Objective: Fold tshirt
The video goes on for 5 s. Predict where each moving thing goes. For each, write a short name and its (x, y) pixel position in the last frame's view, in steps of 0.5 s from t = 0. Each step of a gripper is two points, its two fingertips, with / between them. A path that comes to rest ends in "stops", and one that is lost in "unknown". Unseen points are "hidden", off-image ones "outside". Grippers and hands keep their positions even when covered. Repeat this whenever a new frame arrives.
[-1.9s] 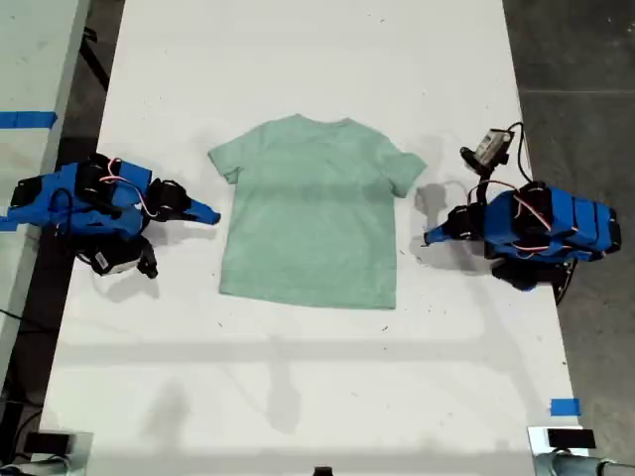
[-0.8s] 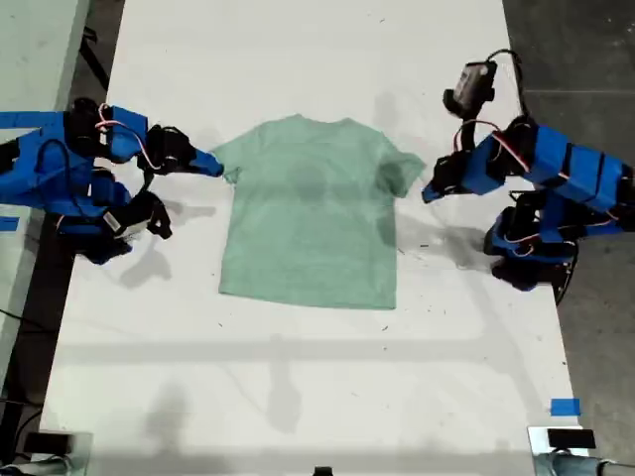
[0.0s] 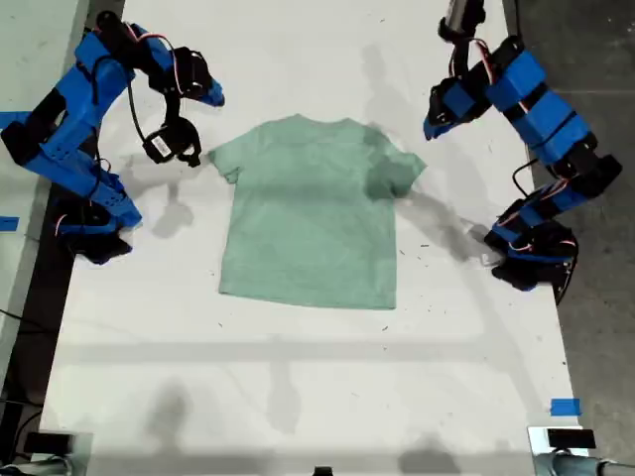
mint green t-shirt: (314, 210) (314, 210) (314, 210) (332, 205) (334, 204) (328, 207) stops
robot's left gripper: (220, 101)/(220, 101) (223, 103)/(223, 103) (224, 104)/(224, 104) (226, 111)/(226, 111) (228, 121)/(228, 121) (230, 123)/(230, 123) (232, 125)/(233, 125) (220, 122)/(244, 122) (227, 147)/(251, 150) (245, 132)/(269, 133) (242, 135)/(266, 136)
robot's right gripper: (434, 132)/(430, 132) (437, 133)/(406, 137) (432, 162)/(403, 168) (430, 156)/(428, 156) (410, 141)/(409, 141) (359, 158)/(358, 159) (369, 158)/(340, 163) (419, 138)/(397, 141) (427, 146)/(408, 149) (433, 148)/(415, 150) (434, 150)/(415, 152)

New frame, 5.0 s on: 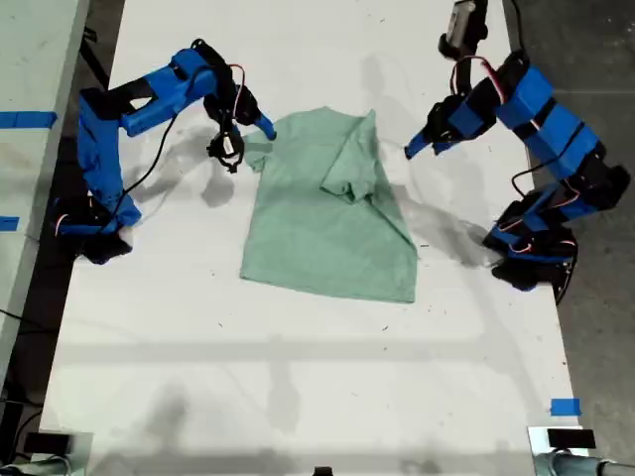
mint green t-shirt: (325, 207) (323, 206) (318, 203) (315, 202) (314, 200) (313, 197) (316, 203) stops
robot's left gripper: (242, 135)/(266, 136) (235, 139)/(255, 139) (233, 141)/(239, 142) (232, 139)/(251, 140) (234, 144)/(236, 144) (263, 117)/(264, 117) (309, 142)/(320, 143) (292, 115)/(309, 114) (252, 200)/(263, 201) (251, 225)/(262, 226) (247, 225)/(258, 226)
robot's right gripper: (434, 150)/(415, 152) (437, 153)/(419, 156) (436, 153)/(418, 156) (436, 153)/(418, 156) (439, 156)/(421, 159) (442, 157)/(424, 159) (441, 162)/(423, 164) (437, 178)/(423, 180) (425, 223)/(402, 232) (420, 240)/(396, 250) (412, 249)/(390, 257)

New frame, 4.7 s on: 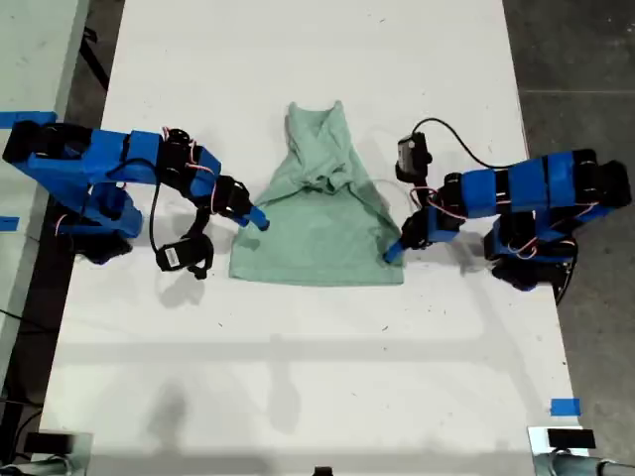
mint green t-shirt: (316, 203) (316, 203) (335, 207) (332, 209) (327, 211) (326, 211) (326, 211) (326, 211) (315, 212) (314, 211) (318, 208)
robot's left gripper: (250, 224)/(261, 226) (246, 225)/(257, 226) (246, 225)/(257, 226) (246, 225)/(257, 226) (244, 225)/(257, 227) (239, 226)/(256, 229) (243, 242)/(261, 244) (255, 255)/(275, 258) (255, 254)/(256, 255) (265, 239)/(266, 239) (294, 245)/(305, 247)
robot's right gripper: (421, 246)/(396, 257) (407, 249)/(389, 255) (414, 246)/(413, 247) (394, 243)/(393, 244) (353, 257)/(335, 263) (368, 227)/(344, 235) (401, 217)/(379, 224) (410, 217)/(388, 223) stops

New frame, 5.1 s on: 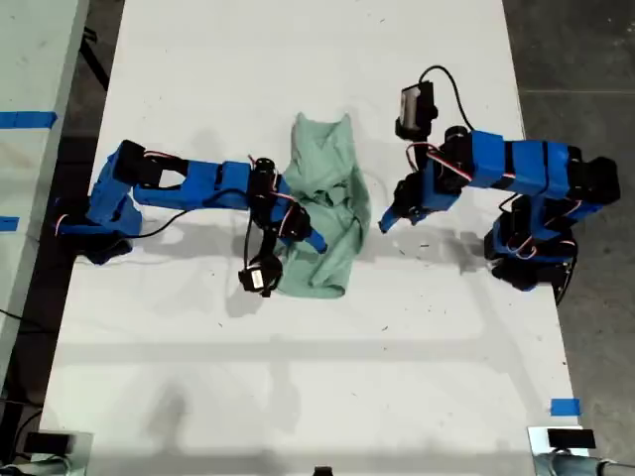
mint green t-shirt: (319, 207) (319, 207) (319, 206) (319, 206) (319, 206) (319, 206) (319, 204) (317, 201) (314, 198) (312, 195) (311, 193)
robot's left gripper: (295, 243)/(316, 248) (307, 224)/(331, 233) (274, 237)/(295, 244) (257, 244)/(274, 243) (269, 254)/(293, 255) (276, 262)/(299, 268) (272, 264)/(276, 266) (269, 272)/(270, 272) (275, 280)/(276, 280) (289, 205)/(290, 205) (274, 154)/(298, 149)
robot's right gripper: (411, 221)/(391, 225) (407, 220)/(388, 225) (405, 222)/(386, 226) (370, 248)/(353, 252) (355, 257)/(335, 263) (351, 269)/(333, 275) (347, 279)/(342, 281) (350, 279)/(349, 280) (354, 281)/(353, 282) (345, 202)/(343, 202) (360, 159)/(329, 163)

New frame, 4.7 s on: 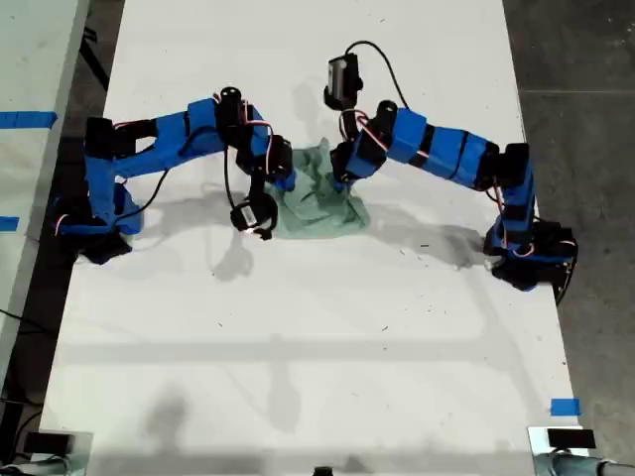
robot's left gripper: (289, 187)/(290, 187) (246, 114)/(277, 101) (225, 149)/(234, 147) (224, 217)/(224, 217) (214, 222)/(214, 222) (217, 216)/(217, 216) stops
robot's right gripper: (341, 184)/(339, 184) (393, 122)/(355, 123) (447, 170)/(423, 170) (442, 229)/(442, 229) (382, 219)/(382, 219) (322, 226)/(322, 226) (370, 127)/(370, 127) (376, 180)/(376, 180) (330, 235)/(330, 235) (328, 144)/(328, 144) (380, 158)/(380, 158)

